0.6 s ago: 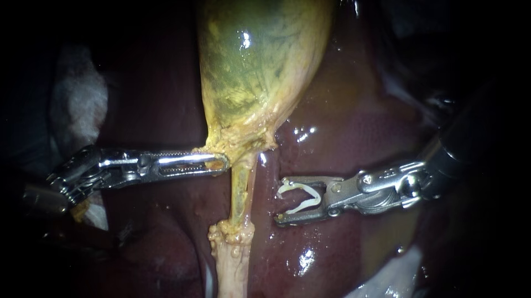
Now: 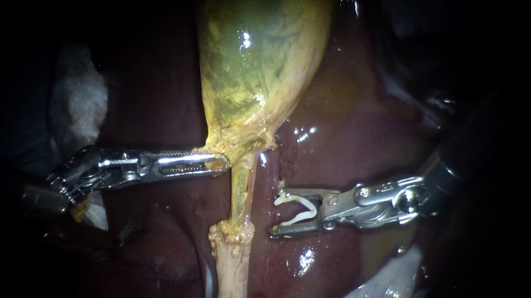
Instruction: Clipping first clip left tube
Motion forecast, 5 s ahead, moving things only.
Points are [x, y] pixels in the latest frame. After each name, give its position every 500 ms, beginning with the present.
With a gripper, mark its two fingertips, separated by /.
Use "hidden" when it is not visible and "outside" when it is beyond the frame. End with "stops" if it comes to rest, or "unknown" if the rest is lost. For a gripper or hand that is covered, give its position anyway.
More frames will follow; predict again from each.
white surgical clip: [297, 209] [279, 205] [261, 201] [256, 203] [261, 207] [257, 207] [248, 203] [247, 208] [239, 209] [230, 208] [224, 213]
green gallbladder: [261, 65] [261, 64] [261, 63] [261, 63] [257, 62] [251, 63] [244, 66] [244, 66] [243, 68] [234, 70] [233, 70]
yellow-green duct: [239, 195] [236, 193] [233, 192] [232, 192] [232, 192] [226, 193] [219, 196] [220, 197] [220, 199] [208, 203] [205, 204]
thin pink artery: [251, 191] [248, 191] [244, 190] [242, 190] [244, 190] [240, 191] [231, 193] [234, 194] [234, 196] [227, 197] [229, 199]
left gripper: [230, 161]/[228, 166] [227, 158]/[226, 163] [225, 155]/[223, 160] [224, 154]/[223, 159] [219, 152]/[217, 157] [208, 154]/[206, 159] [196, 158]/[194, 163] [197, 158]/[196, 163] [197, 163]/[195, 168] [181, 168]/[179, 173] [181, 169]/[179, 174]
right gripper: [278, 192]/[270, 232] [261, 189]/[252, 227] [245, 185]/[233, 222] [241, 188]/[227, 222] [244, 192]/[230, 227] [240, 192]/[226, 226] [233, 189]/[217, 222] [231, 193]/[215, 226] [223, 196]/[207, 227] [216, 195]/[200, 225] [211, 199]/[194, 230]

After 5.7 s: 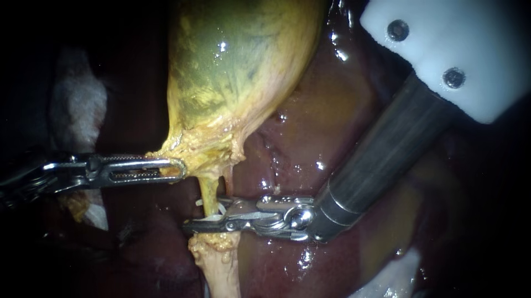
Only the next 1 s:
right gripper: [198, 201]/[183, 226] [195, 206]/[186, 221] [192, 210]/[188, 218]

